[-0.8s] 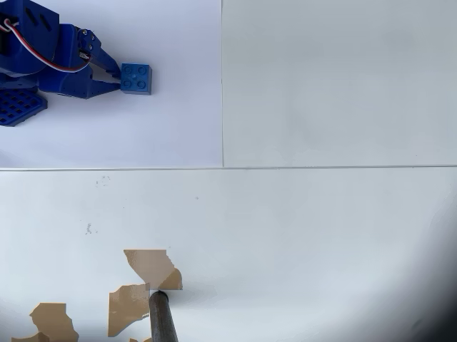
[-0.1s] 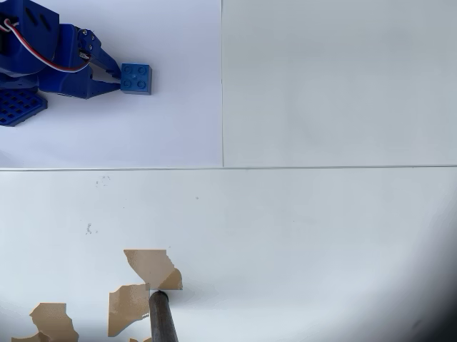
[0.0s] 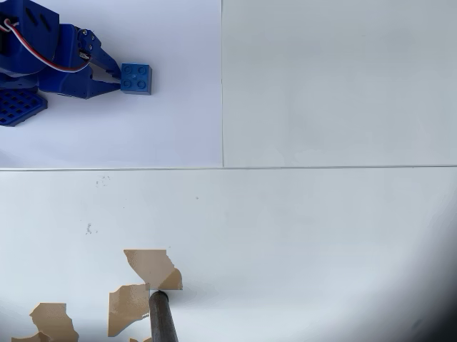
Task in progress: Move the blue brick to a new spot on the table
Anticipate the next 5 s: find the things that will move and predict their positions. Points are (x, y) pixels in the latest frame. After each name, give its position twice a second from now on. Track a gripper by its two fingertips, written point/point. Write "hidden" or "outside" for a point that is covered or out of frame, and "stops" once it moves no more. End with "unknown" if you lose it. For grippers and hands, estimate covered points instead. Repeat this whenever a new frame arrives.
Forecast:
blue brick: (136, 79) (136, 79) (136, 79) (136, 79) (136, 79) (136, 79) (136, 79) (136, 83) (136, 105) (69, 181) (38, 224)
gripper: (122, 85)/(123, 83) (123, 85)/(123, 82) (122, 87)/(122, 87) (122, 86)/(122, 86) (117, 95)/(118, 90) (117, 88)/(121, 47) (139, 96)/(145, 50) (140, 96)/(144, 73) (136, 112)/(145, 93) (64, 194)/(83, 185) (33, 224)/(52, 222)

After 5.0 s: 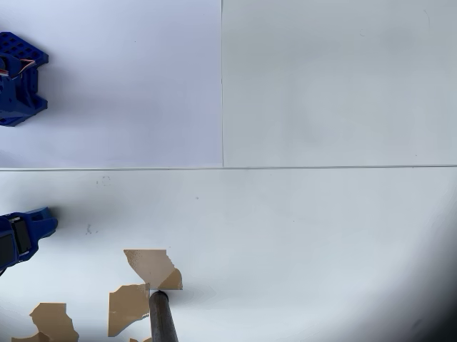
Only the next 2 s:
gripper: (33, 224)/(52, 222) (26, 222)/(64, 216) (105, 114)/(106, 111) (118, 73)/(118, 72) (123, 81)/(123, 81)

